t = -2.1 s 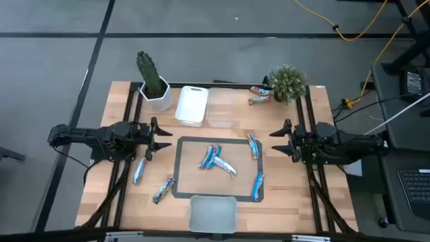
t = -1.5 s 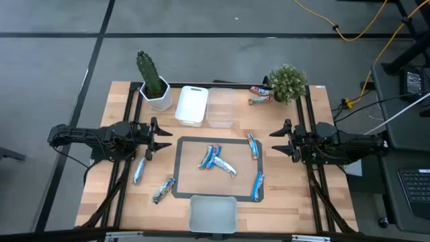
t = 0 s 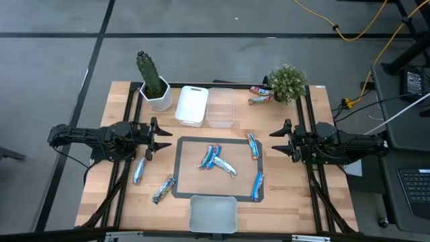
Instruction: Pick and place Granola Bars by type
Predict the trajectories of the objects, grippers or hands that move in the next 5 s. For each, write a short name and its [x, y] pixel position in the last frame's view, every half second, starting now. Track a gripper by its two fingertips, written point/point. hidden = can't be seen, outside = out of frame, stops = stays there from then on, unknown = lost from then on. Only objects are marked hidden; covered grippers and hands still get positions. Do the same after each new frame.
silver and dark blue granola bar: [164, 190] [164, 190] [164, 190] [164, 190] [164, 190] [164, 190] [163, 190] [162, 189] [160, 183] [179, 134] [176, 97]
robot's left gripper: [173, 136]/[172, 144] [173, 136]/[172, 144] [173, 135]/[172, 142] [169, 122]/[168, 127] [178, 148]/[176, 155] [163, 177]/[165, 181] [161, 178]/[168, 190] [163, 179]/[170, 190] [163, 183]/[163, 184] [183, 129]/[183, 129] [180, 85]/[180, 85]

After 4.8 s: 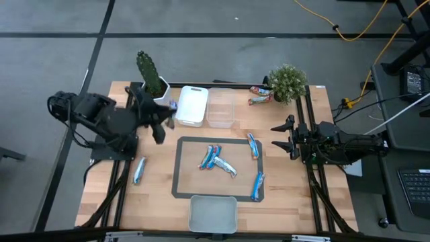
silver and dark blue granola bar: [171, 114] [183, 72] [199, 102] [200, 104] [201, 106] stops
blue and orange granola bar: [139, 171] [139, 171] [139, 171] [139, 171] [139, 171] [139, 171] [139, 171] [139, 171] hidden [175, 163] [183, 149]
robot's left gripper: [176, 107]/[176, 108] [187, 70]/[187, 70] [197, 99]/[197, 99] [194, 99]/[196, 103] [191, 112]/[194, 118] [145, 144]/[150, 148] [134, 166]/[143, 171] [133, 170]/[145, 174] [139, 173]/[146, 176] [169, 173]/[170, 173] [191, 150]/[191, 151]

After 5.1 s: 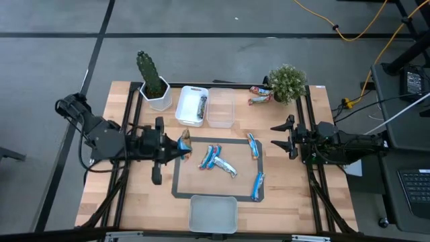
blue and orange granola bar: [185, 145] [223, 154] [214, 195] [214, 206] [216, 211] stops
robot's left gripper: [191, 148]/[191, 149] [226, 160]/[226, 160] [212, 204]/[212, 204] [210, 211]/[210, 212] [215, 206]/[219, 216] [223, 174]/[227, 183] [197, 114]/[204, 121] [196, 115]/[202, 121] [201, 138]/[207, 146] [204, 146]/[211, 155] [205, 152]/[211, 160]
robot's right gripper: [271, 141]/[270, 129] [271, 141]/[270, 129] [271, 141]/[270, 129] [271, 141]/[271, 129] [273, 140]/[271, 129] [278, 136]/[275, 125] [283, 133]/[278, 124] [281, 133]/[277, 124] [276, 135]/[273, 126] stops

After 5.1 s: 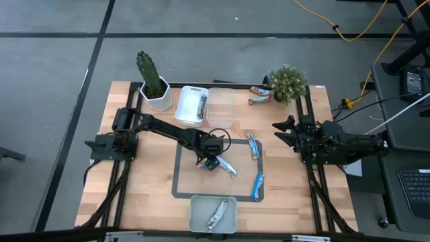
blue and pink granola bar: [206, 157] [204, 154] [201, 128] [206, 86] [217, 65] [228, 86] [226, 98] [223, 106] stops
robot's left gripper: [205, 153]/[211, 161] [206, 157]/[207, 158] [209, 133]/[209, 134] [197, 91]/[197, 91] [222, 59]/[222, 59] [233, 86]/[233, 86] [226, 100]/[226, 100] [221, 100]/[224, 104] [222, 101]/[226, 107] [199, 118]/[203, 125] [207, 129]/[213, 138]

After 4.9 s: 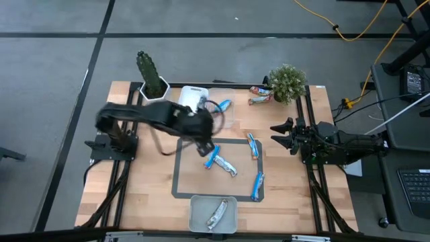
blue and pink granola bar: [212, 157] [212, 157] [212, 157] [212, 157] [212, 156] [196, 129] [190, 89] [211, 73] [225, 97] [226, 106] [226, 105]
robot's left gripper: [204, 129]/[209, 137] [212, 140]/[217, 148] [214, 141]/[220, 148] [211, 148]/[217, 155] [213, 151]/[214, 152] [205, 118]/[205, 118] [188, 89]/[188, 89] [215, 59]/[215, 59] [227, 95]/[227, 95] [226, 102]/[228, 104] [219, 92]/[225, 100]

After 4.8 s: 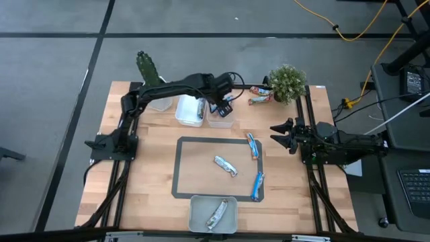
blue and orange granola bar: [253, 146] [253, 146] [253, 146] [253, 146] [253, 146] [253, 146] [257, 142] [263, 136] [261, 135] [247, 144] [245, 175]
robot's left gripper: [220, 99]/[225, 105] [204, 77]/[211, 86] [176, 66]/[185, 75] [175, 73]/[184, 82] [176, 74]/[184, 84] [176, 75]/[184, 84] [176, 75]/[184, 84] [176, 74]/[184, 84] [176, 74]/[184, 84] [176, 74]/[184, 84] [178, 77]/[186, 87]
robot's right gripper: [271, 136]/[270, 128] [270, 142]/[269, 134] [264, 136]/[271, 130] [257, 143]/[266, 136] [250, 150]/[260, 142] [251, 151]/[257, 146] [254, 145]/[254, 145] [260, 141]/[260, 140] [262, 141]/[261, 140] [245, 147]/[244, 145] [244, 179]/[243, 179]

